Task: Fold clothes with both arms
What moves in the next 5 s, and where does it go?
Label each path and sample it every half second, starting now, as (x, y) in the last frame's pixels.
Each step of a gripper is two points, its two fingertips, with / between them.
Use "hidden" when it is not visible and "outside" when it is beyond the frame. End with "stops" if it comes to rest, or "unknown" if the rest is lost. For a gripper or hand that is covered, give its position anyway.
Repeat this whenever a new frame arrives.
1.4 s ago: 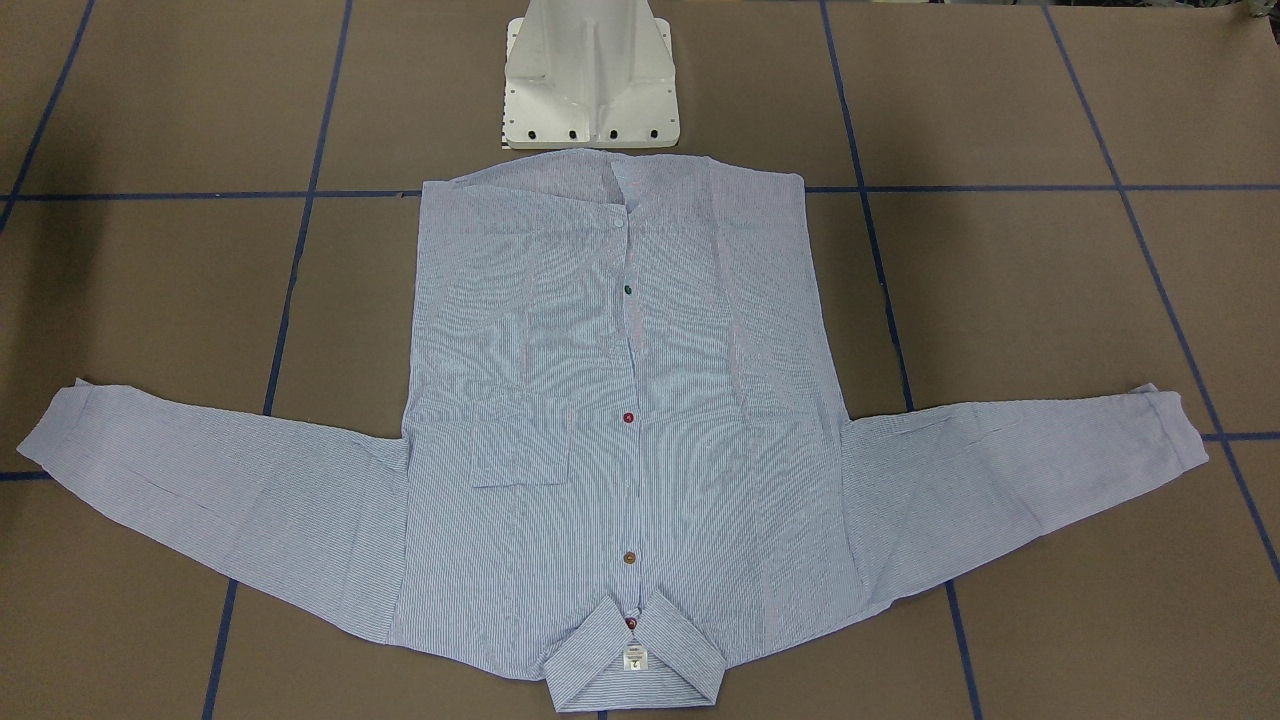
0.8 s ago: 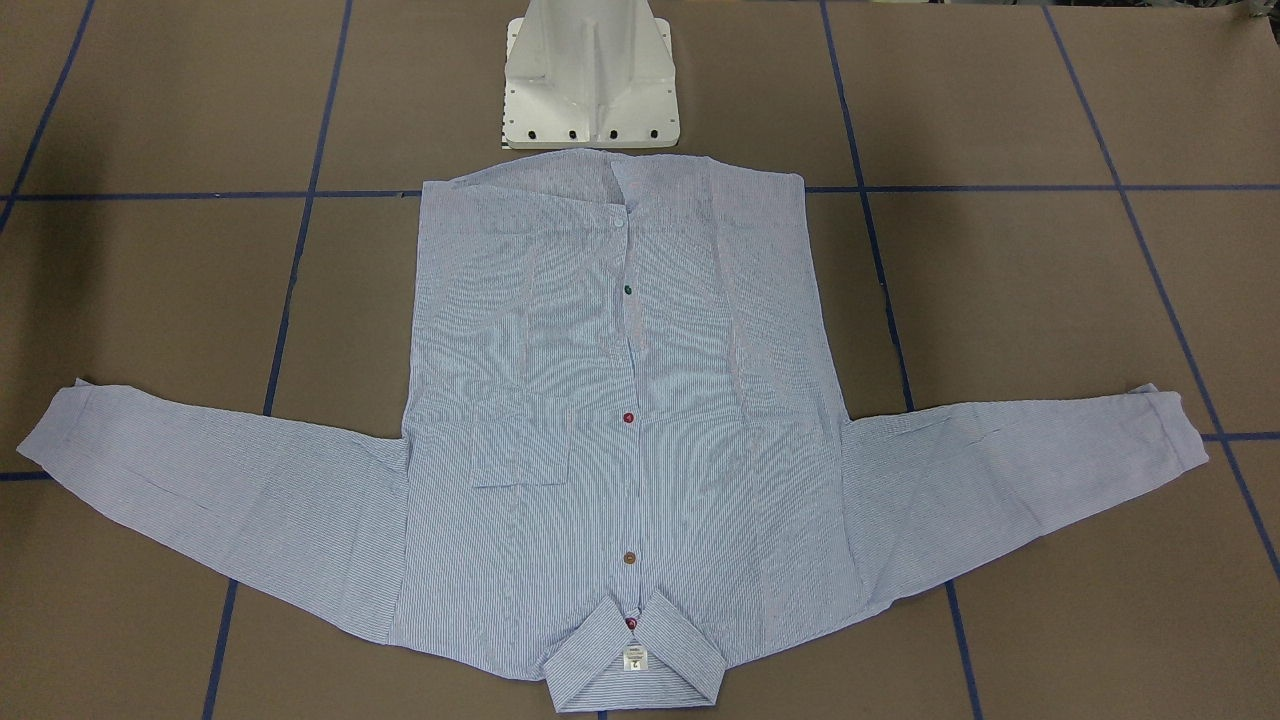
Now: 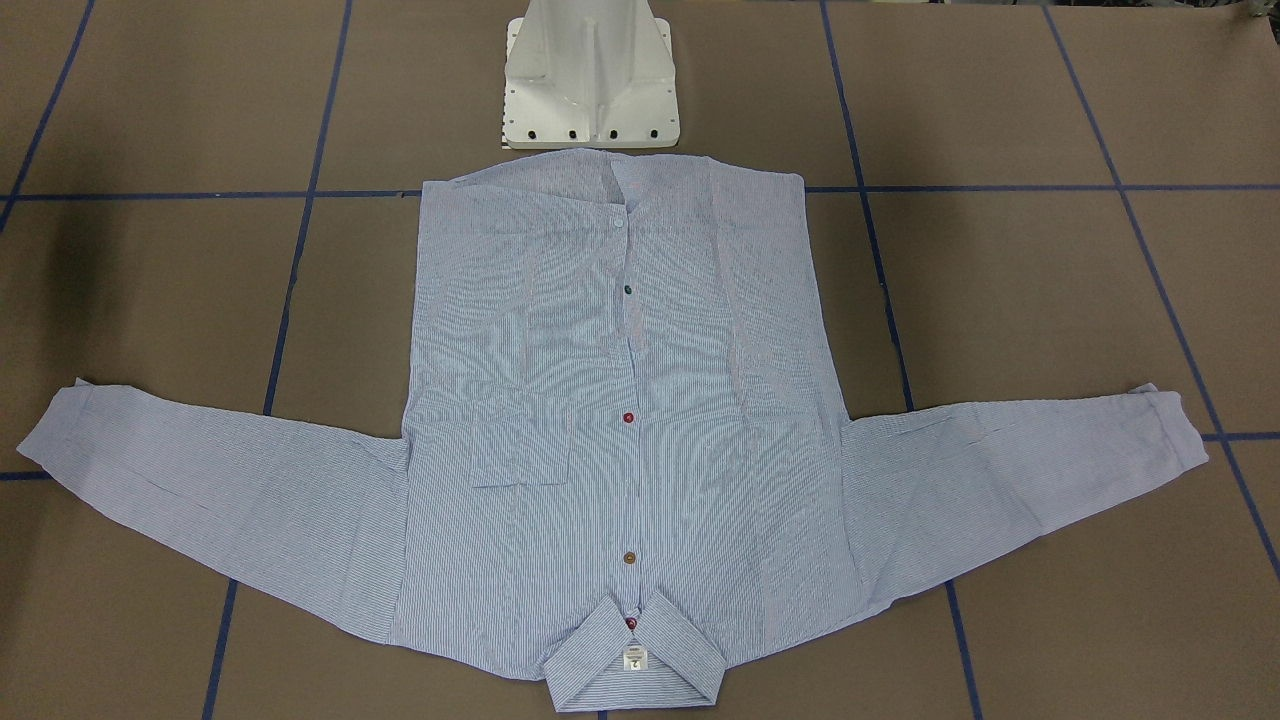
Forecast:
light blue striped shirt: (618, 438) (618, 438) (618, 438) (618, 438) (618, 438) (618, 438) (618, 438) (618, 438) (624, 438) (638, 438) (652, 438)
robot's right gripper: outside (61, 380)/(3, 363) (90, 395)/(45, 368) (120, 398)/(81, 370) (99, 390)/(64, 364) (82, 398)/(50, 372) (87, 409)/(58, 382) (88, 412)/(62, 387) (82, 401)/(80, 399) (87, 392)/(86, 392) (236, 439)/(235, 438)

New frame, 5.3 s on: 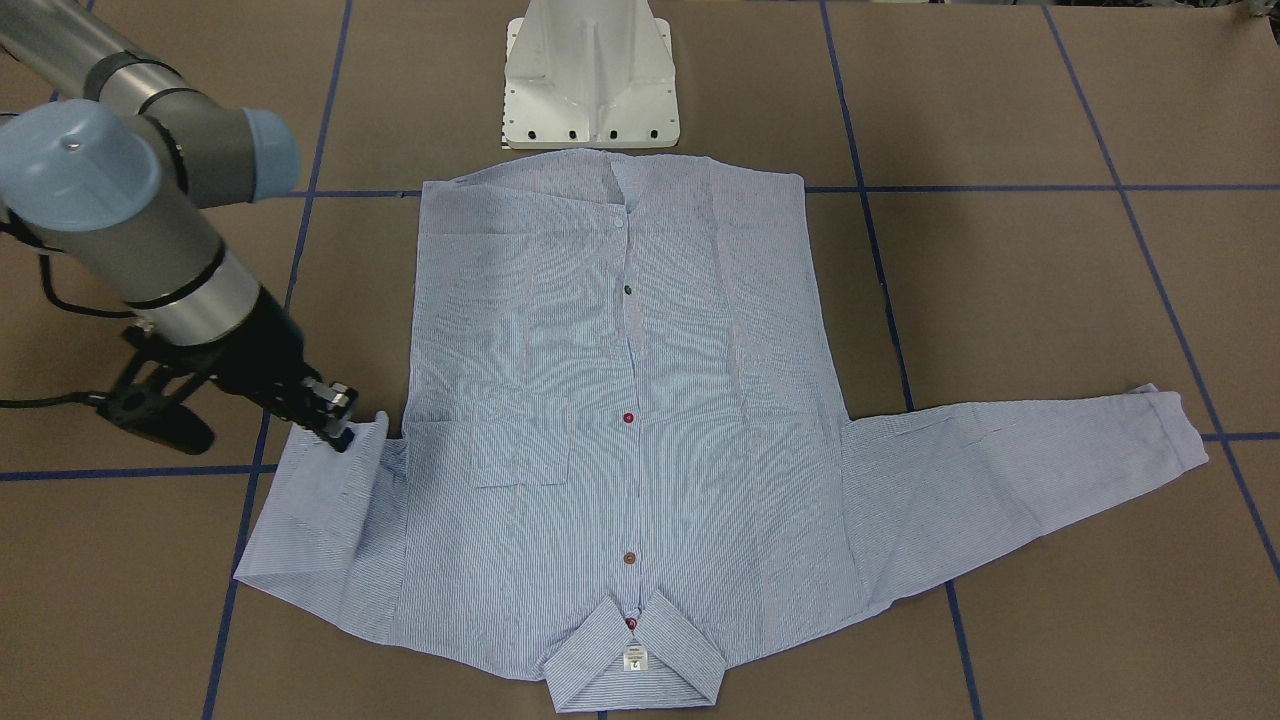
light blue striped shirt: (662, 438) (681, 432) stops
robot's left gripper: outside outside outside outside outside outside (1271, 457)/(1201, 450) (1230, 433)/(1183, 428) (1219, 438)/(1180, 435) (1216, 445)/(1180, 442) (1204, 447)/(1172, 445)
robot's right gripper: (391, 445)/(390, 445) (610, 414)/(609, 414) (706, 405)/(705, 405) (735, 415)/(705, 413) (767, 416)/(684, 405) (585, 420)/(513, 402) (486, 383)/(421, 367) (473, 381)/(409, 364) stops

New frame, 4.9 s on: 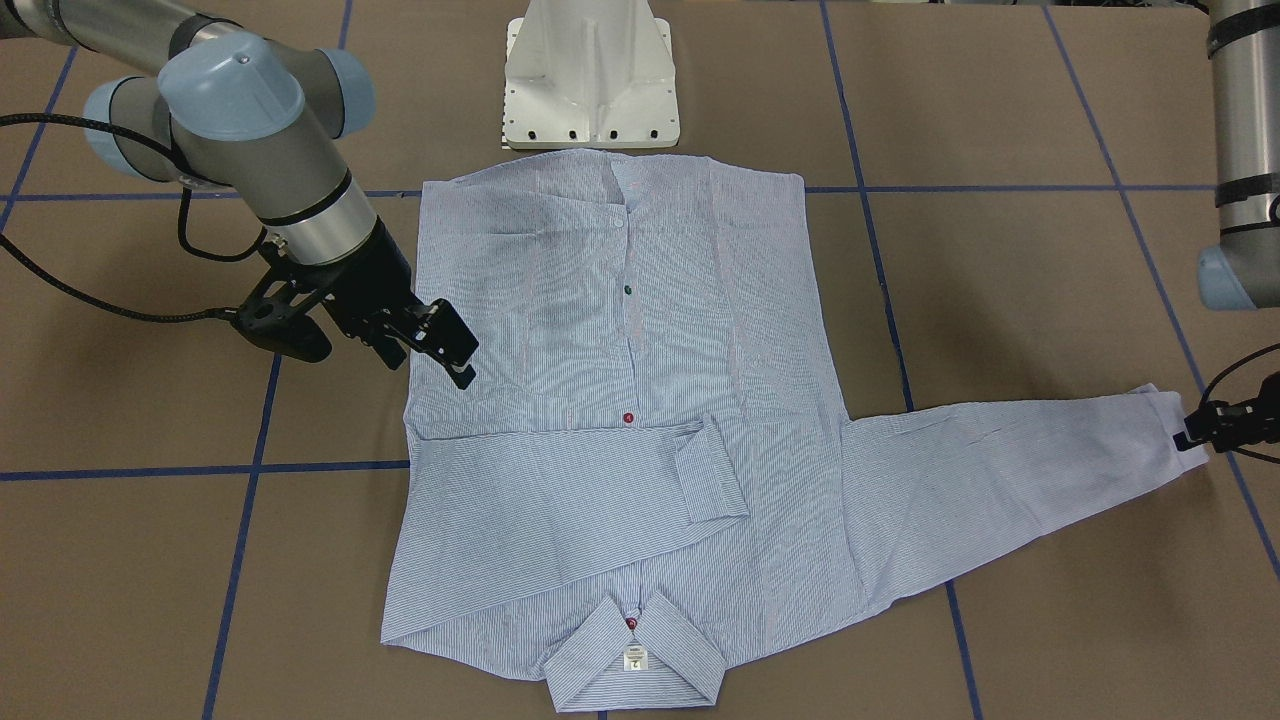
light blue striped shirt: (690, 430) (690, 430) (690, 430) (683, 430) (668, 428) (640, 424) (629, 422) stops
robot's left gripper: (1207, 447)/(1172, 445) (1192, 447)/(1180, 446) (1182, 452)/(1181, 452) (1140, 454)/(1139, 454) (921, 437)/(921, 438) (658, 432)/(658, 432) (546, 419)/(545, 420) (516, 406)/(515, 406) (520, 394)/(490, 402) (595, 357)/(530, 365) (697, 328)/(640, 326)
robot's right gripper: (466, 386)/(402, 368) (468, 386)/(404, 368) (470, 386)/(406, 369) (422, 381)/(359, 364) (326, 383)/(261, 367) (278, 385)/(214, 368) (276, 387)/(211, 371) (277, 388)/(212, 371) (277, 382)/(213, 364) (371, 314)/(319, 293) (442, 219)/(397, 200)

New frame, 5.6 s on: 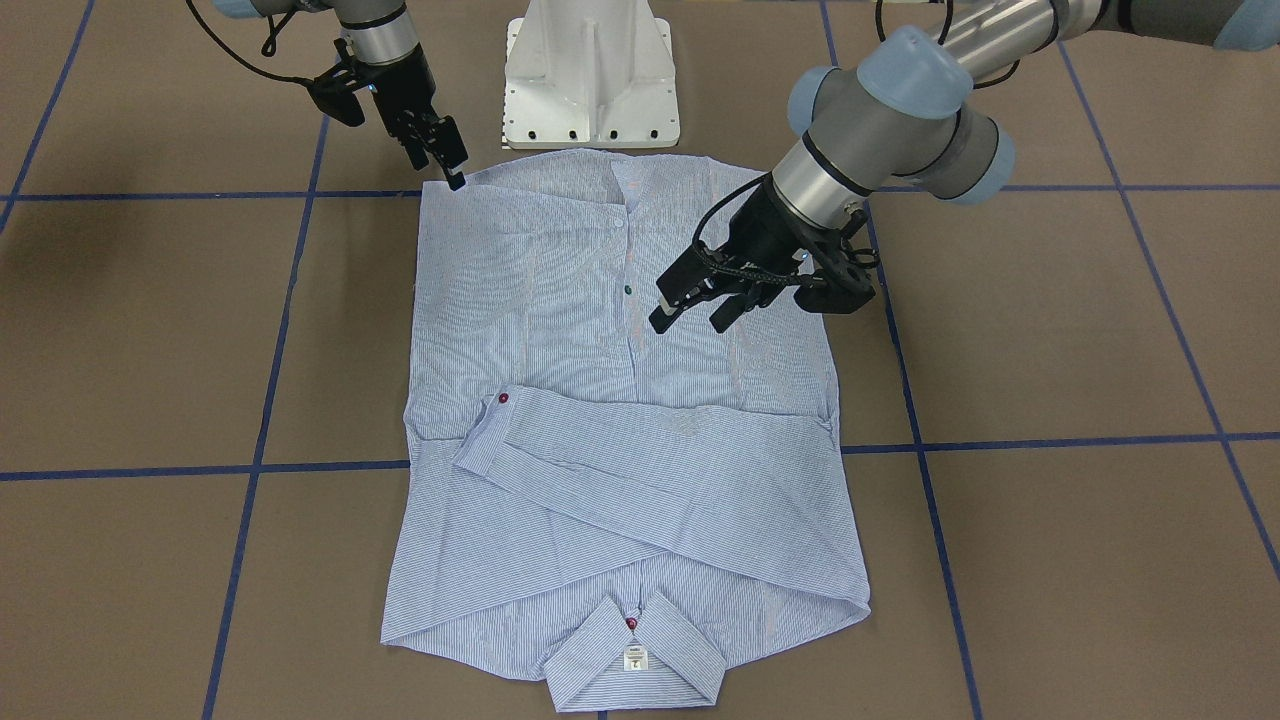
robot's left gripper: (713, 330)/(657, 330) (714, 330)/(659, 330) (715, 331)/(659, 330) (714, 330)/(659, 330) (714, 330)/(659, 330) (731, 326)/(677, 326) (791, 301)/(743, 303) (831, 249)/(786, 255) (827, 198)/(785, 210) (813, 182)/(776, 194) (805, 181)/(776, 191)
robot's right gripper: (457, 190)/(423, 171) (454, 192)/(422, 173) (449, 196)/(419, 178) (447, 196)/(422, 181) (438, 194)/(428, 188) (436, 185)/(436, 185) (433, 176)/(433, 176) (428, 169)/(428, 169) stops

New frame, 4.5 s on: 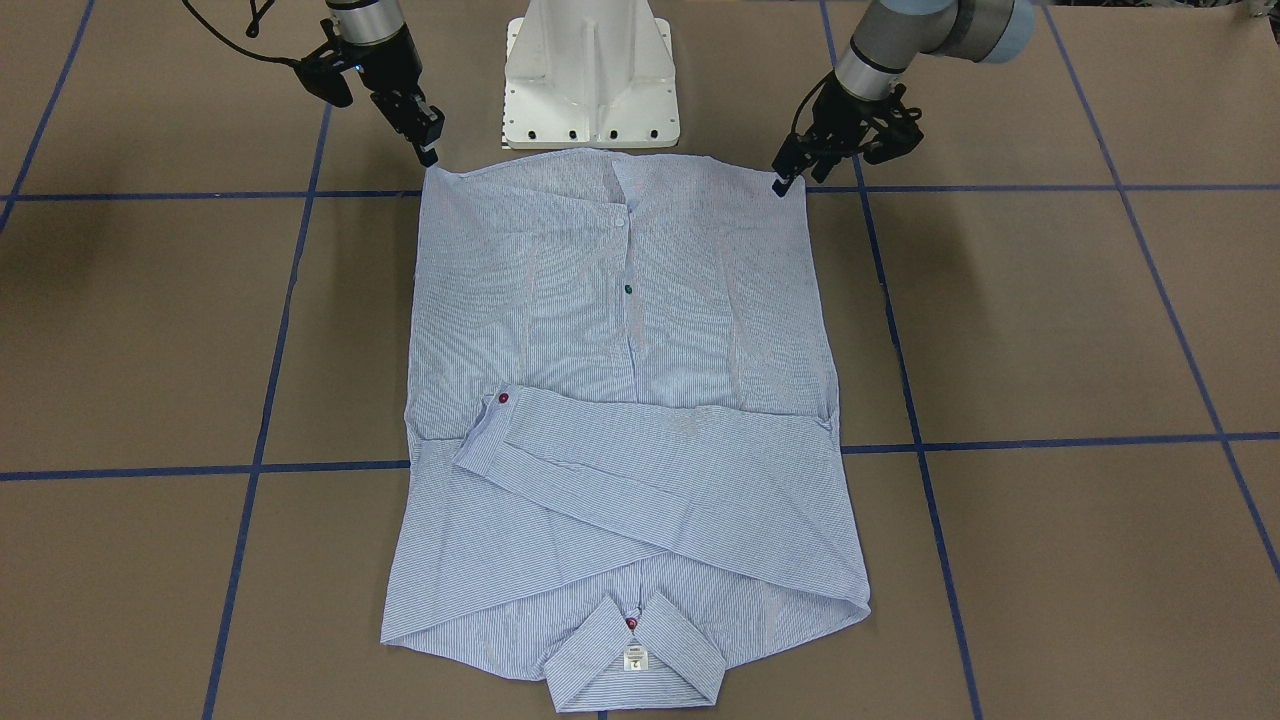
light blue striped shirt: (624, 420) (624, 420) (624, 418) (623, 411) (620, 382) (618, 375) (618, 392) (621, 429) (624, 467) (625, 478) (628, 485)
robot's left gripper: (813, 182)/(776, 194) (805, 181)/(776, 191) (789, 183)/(782, 185) (782, 162)/(781, 162) (780, 119)/(779, 119) (776, 105)/(775, 105) (801, 205)/(800, 205) (842, 295)/(841, 295) (877, 350)/(876, 350) (875, 440)/(874, 441) (878, 514)/(877, 515)
robot's right gripper: (431, 166)/(431, 166) (430, 166)/(430, 166) (431, 166)/(431, 166) (431, 158)/(431, 158) (406, 121)/(406, 121) (391, 128)/(391, 128) (396, 210)/(396, 210) (366, 289)/(366, 289) (357, 348)/(357, 348) (355, 441)/(355, 441) (366, 503)/(366, 503)

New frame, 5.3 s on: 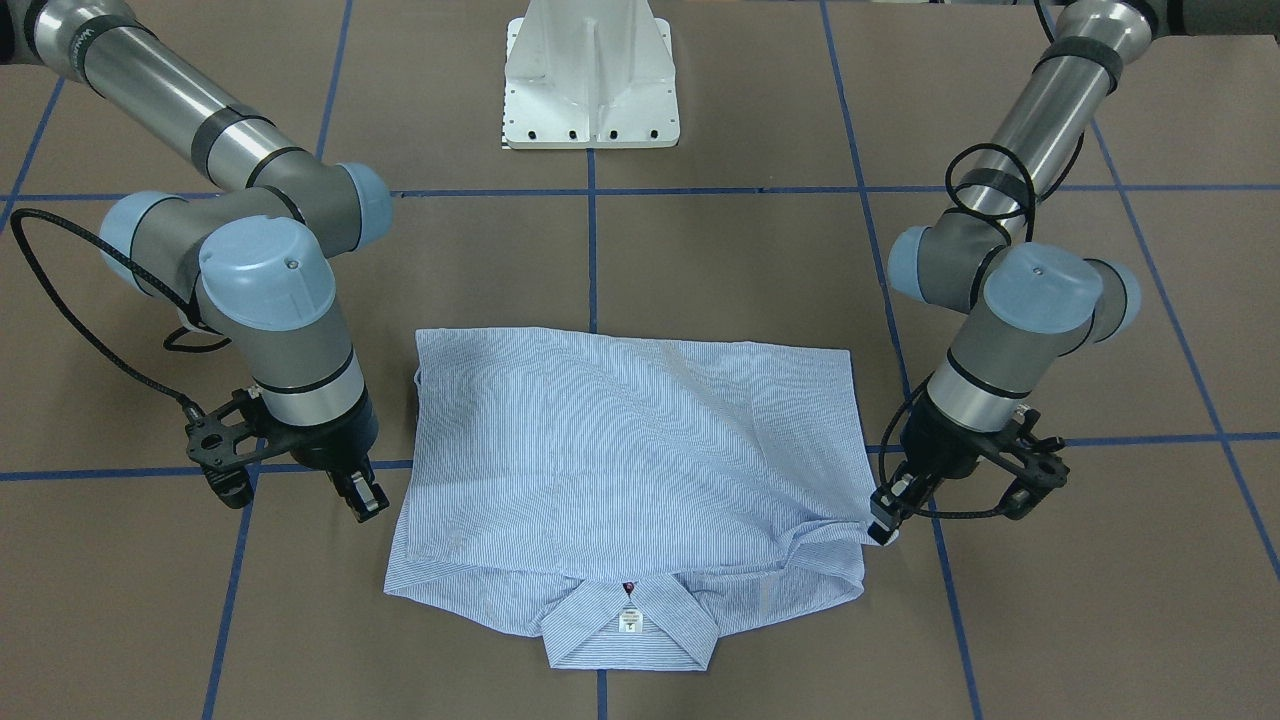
robot's left gripper: (876, 551)/(875, 552) (914, 560)/(890, 577) (983, 515)/(941, 539) (1013, 510)/(963, 525) stops
robot's right gripper: (366, 522)/(366, 522) (376, 523)/(376, 523) (426, 440)/(410, 422) (453, 362)/(413, 326) (469, 352)/(433, 320) (452, 357)/(418, 324) (442, 353)/(421, 332) (414, 318)/(414, 318) (424, 231)/(424, 231) (431, 290)/(422, 281) (441, 329)/(417, 298)

